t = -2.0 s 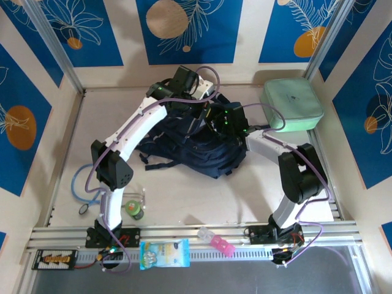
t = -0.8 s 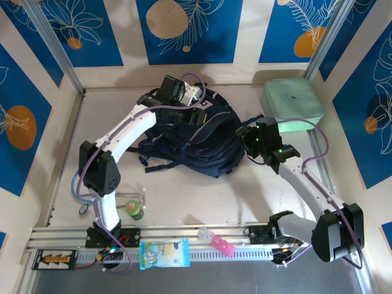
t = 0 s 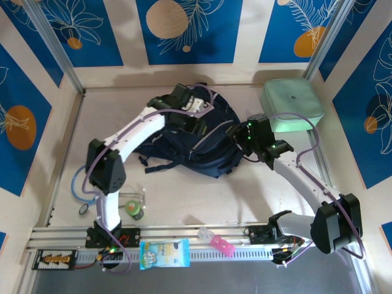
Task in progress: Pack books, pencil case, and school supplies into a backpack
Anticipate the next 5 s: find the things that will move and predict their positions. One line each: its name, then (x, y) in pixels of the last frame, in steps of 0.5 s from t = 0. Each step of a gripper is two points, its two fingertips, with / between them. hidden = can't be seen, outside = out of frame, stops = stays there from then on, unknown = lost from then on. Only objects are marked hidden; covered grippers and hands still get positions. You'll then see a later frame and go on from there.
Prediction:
left gripper: (187, 135)/(197, 138) (173, 146)/(183, 140) (178, 147)/(182, 144) (178, 146)/(181, 144) (178, 145)/(181, 143) (178, 145)/(181, 143) (178, 145)/(180, 143) (176, 144)/(179, 142) (175, 143)/(178, 142) (173, 142)/(175, 140) (172, 142)/(175, 140)
right gripper: (230, 145)/(228, 140) (218, 145)/(216, 140) (214, 148)/(209, 140) (192, 151)/(188, 144) (177, 152)/(174, 147) (173, 151)/(171, 148) (171, 151)/(170, 149) (171, 151)/(169, 148) (179, 156)/(178, 153) (195, 159)/(194, 156) (195, 158)/(194, 155)

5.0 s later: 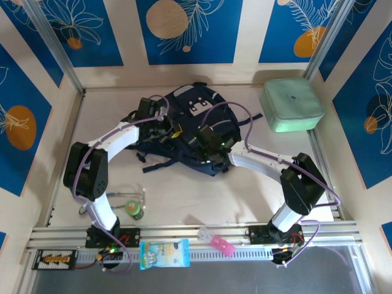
navy blue backpack: (190, 129) (188, 128) (180, 129) (173, 131) (172, 131) (183, 133) (188, 134) (189, 135) (191, 135) (193, 136) (190, 134)
left gripper: (172, 142)/(175, 140) (165, 138)/(168, 136) (146, 140)/(150, 137) (136, 147)/(139, 144) (138, 141)/(141, 138) (153, 134)/(156, 131) (145, 136)/(152, 128) (149, 148)/(155, 141) (156, 148)/(158, 145) (158, 147)/(160, 145) (156, 147)/(161, 142)
right gripper: (195, 158)/(194, 155) (203, 155)/(201, 152) (186, 152)/(185, 149) (165, 150)/(163, 147) (159, 153)/(158, 150) (160, 154)/(159, 151) (161, 154)/(160, 151) (162, 154)/(160, 151) (168, 154)/(167, 151) (187, 160)/(186, 157) (182, 156)/(181, 153)

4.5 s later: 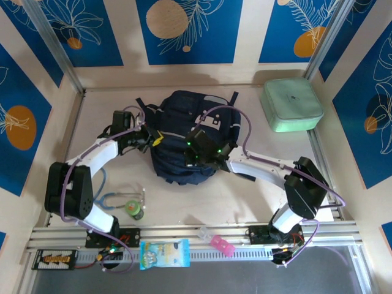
navy blue backpack: (193, 136) (190, 134) (188, 131) (186, 129) (186, 129) (186, 129) (187, 129) (185, 128) (182, 127) (179, 126) (179, 126)
left gripper: (158, 147)/(160, 145) (156, 147)/(161, 142) (155, 146)/(162, 139) (153, 146)/(162, 136) (157, 146)/(162, 141) (161, 146)/(163, 143) (162, 146)/(164, 143) (157, 143)/(161, 138) (150, 139)/(157, 131) (143, 135)/(153, 124) (129, 139)/(142, 132)
right gripper: (187, 160)/(186, 157) (182, 156)/(181, 153) (177, 151)/(176, 148) (171, 147)/(171, 144) (172, 149)/(171, 146) (182, 152)/(181, 149) (194, 151)/(192, 148) (199, 144)/(198, 140) (202, 135)/(202, 130) (206, 126)/(206, 119) (223, 132)/(226, 127)

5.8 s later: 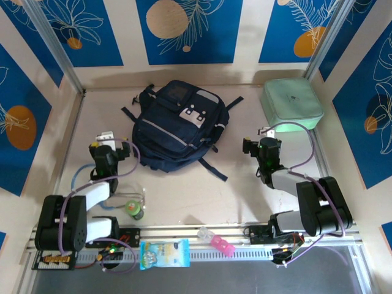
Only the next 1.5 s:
left gripper: (107, 145)/(124, 144) (112, 147)/(129, 146) (117, 148)/(134, 147) (120, 149)/(137, 148)

